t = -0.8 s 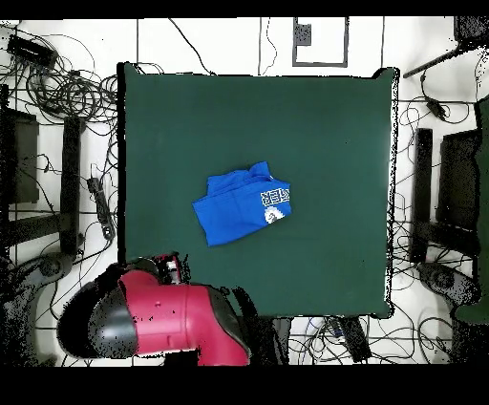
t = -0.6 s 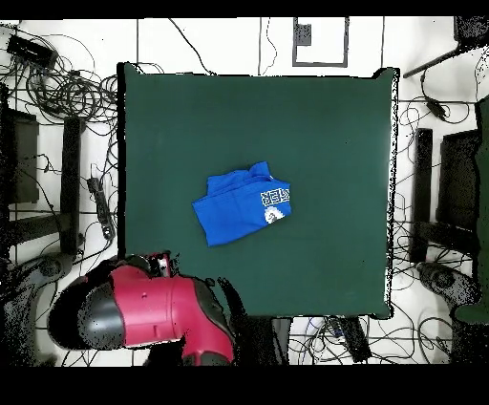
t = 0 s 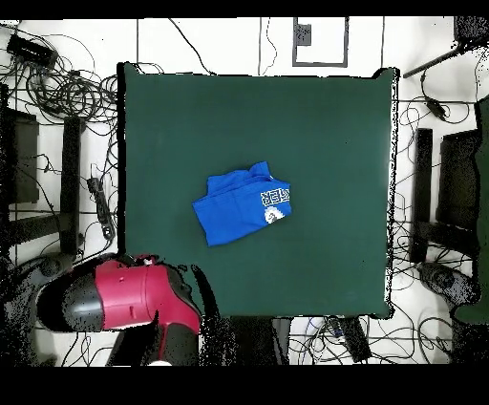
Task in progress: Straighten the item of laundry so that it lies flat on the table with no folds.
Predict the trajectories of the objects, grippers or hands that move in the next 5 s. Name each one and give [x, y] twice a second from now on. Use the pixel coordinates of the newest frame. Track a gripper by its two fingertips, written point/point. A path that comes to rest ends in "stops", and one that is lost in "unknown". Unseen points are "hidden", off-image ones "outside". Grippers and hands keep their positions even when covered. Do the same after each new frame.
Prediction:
gripper: [139, 254]/[156, 254] [132, 251]/[148, 252] [135, 244]/[151, 246] [159, 228]/[174, 231] [179, 216]/[194, 220] [191, 207]/[206, 211] [213, 203]/[227, 208] [225, 199]/[239, 204] [220, 193]/[234, 198] [213, 186]/[227, 190] [208, 177]/[223, 181]

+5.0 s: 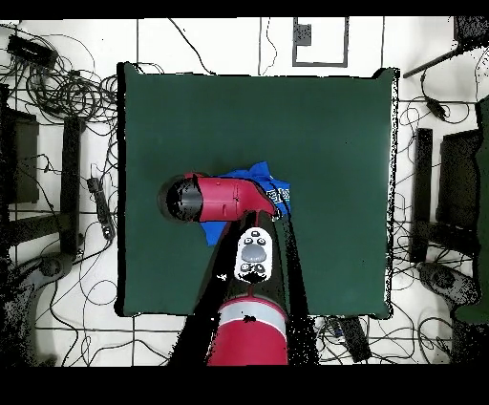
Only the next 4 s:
blue printed T-shirt: [241, 203] [241, 203] [241, 203] [241, 203] [241, 203] [241, 203] [239, 198] [227, 184] [217, 173]
gripper: [208, 178]/[223, 182] [212, 173]/[226, 177] [220, 175]/[234, 179] [223, 176]/[237, 181] [229, 177]/[232, 178] [227, 176]/[227, 176] [229, 177]/[229, 177] [226, 182]/[226, 182] [217, 193]/[217, 193]

